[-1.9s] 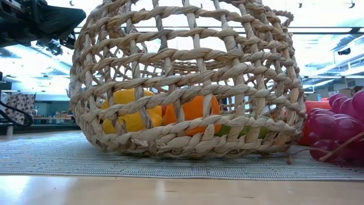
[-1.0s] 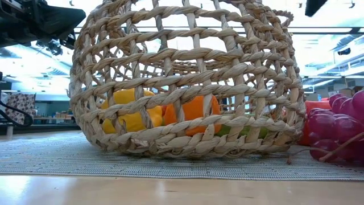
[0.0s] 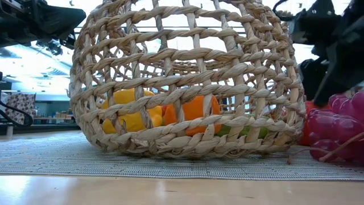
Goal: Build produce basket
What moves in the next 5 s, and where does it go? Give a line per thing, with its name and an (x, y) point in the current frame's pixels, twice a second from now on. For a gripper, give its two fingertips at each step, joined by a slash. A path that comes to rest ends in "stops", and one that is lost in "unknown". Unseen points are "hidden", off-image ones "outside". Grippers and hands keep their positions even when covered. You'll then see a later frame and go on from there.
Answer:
red bell pepper: (322, 123) (322, 123) (334, 71) hidden hidden hidden hidden hidden hidden hidden hidden
robot's right gripper: (317, 105)/(296, 108) (320, 124)/(300, 121) (338, 64)/(316, 80) outside outside outside outside outside outside outside outside

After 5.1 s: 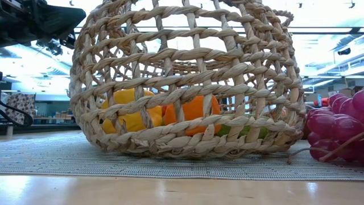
red bell pepper: hidden (185, 36) (184, 80) (179, 108) stops
orange bell pepper: (192, 114) (192, 114) (195, 114) (202, 114) stops
robot's right gripper: outside (174, 26)/(185, 49) (175, 70)/(177, 86) (176, 79)/(182, 97) (179, 12)/(185, 32) outside outside/(321, 9) outside outside outside outside

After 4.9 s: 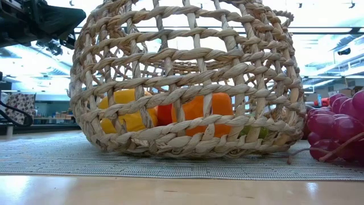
dark red apple: hidden hidden hidden hidden hidden hidden hidden hidden (199, 1) (190, 10) (182, 20)
robot's right gripper: outside outside outside outside outside outside outside outside (189, 4)/(194, 11) (178, 5)/(195, 31) outside/(181, 23)

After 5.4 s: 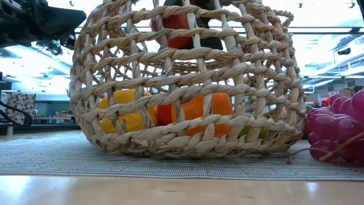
dark red apple: (175, 28) (171, 43) (166, 61) (149, 84) (134, 91) stops
red-yellow pear: (326, 121) (326, 121) (326, 121) (326, 121) (326, 121) (326, 121) (326, 121) (326, 121) (326, 121) (326, 121) (331, 113)
robot's right gripper: (159, 22)/(177, 55) (164, 54)/(172, 74) (166, 68)/(174, 83) (162, 57)/(173, 76) (167, 4)/(179, 24) outside/(230, 1) outside outside outside outside/(354, 93) outside/(335, 114)

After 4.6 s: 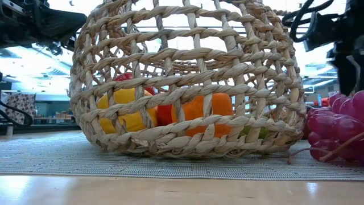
red-yellow pear: (326, 121) (332, 111) (338, 101) (343, 93) hidden hidden hidden hidden hidden (198, 0) (196, 0)
robot's right gripper: outside/(347, 97) outside/(333, 117) (363, 136)/(332, 122) outside/(357, 104) outside/(360, 9) outside outside outside outside outside outside/(188, 4)

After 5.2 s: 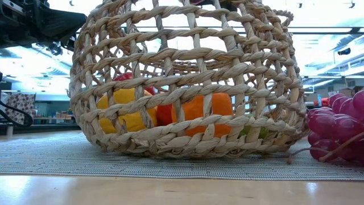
red-yellow pear: (195, 0) (195, 1) (171, 20) (169, 52) (179, 61) (185, 75) (185, 82) (181, 84) stops
robot's right gripper: outside/(190, 4) outside/(188, 12) outside/(168, 33) (157, 42)/(171, 69) (157, 42)/(180, 70) (180, 69)/(204, 86) (175, 73)/(199, 93) (165, 19)/(186, 51) outside outside/(265, 10) outside/(302, 16)

